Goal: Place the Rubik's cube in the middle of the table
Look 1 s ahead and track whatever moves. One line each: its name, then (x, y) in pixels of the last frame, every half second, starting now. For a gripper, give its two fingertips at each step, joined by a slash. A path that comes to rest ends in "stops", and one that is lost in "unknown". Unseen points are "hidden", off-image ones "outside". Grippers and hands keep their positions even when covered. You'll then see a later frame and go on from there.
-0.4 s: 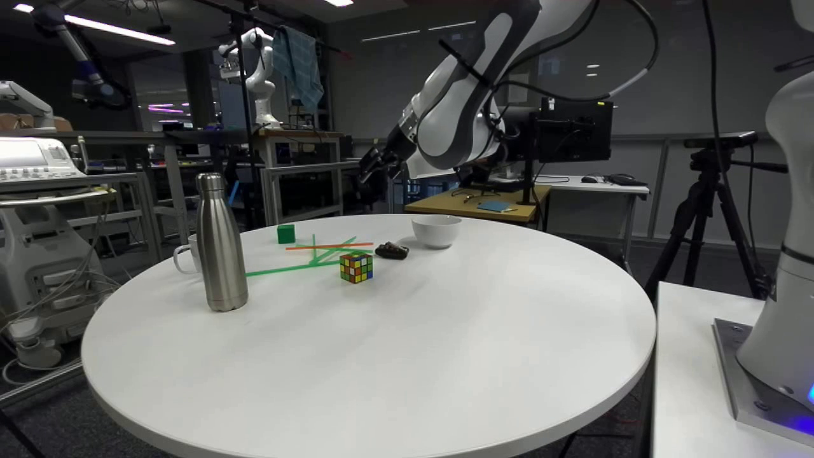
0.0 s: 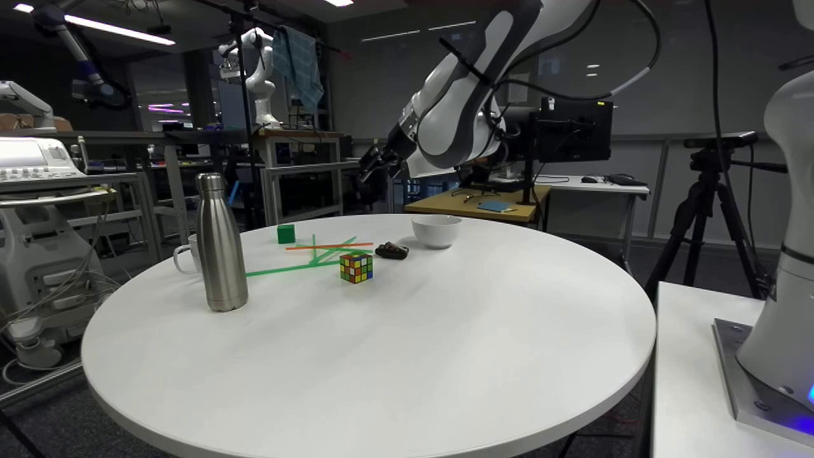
gripper: (387, 174)/(360, 178) (387, 184)/(360, 189) (386, 200)/(359, 205)

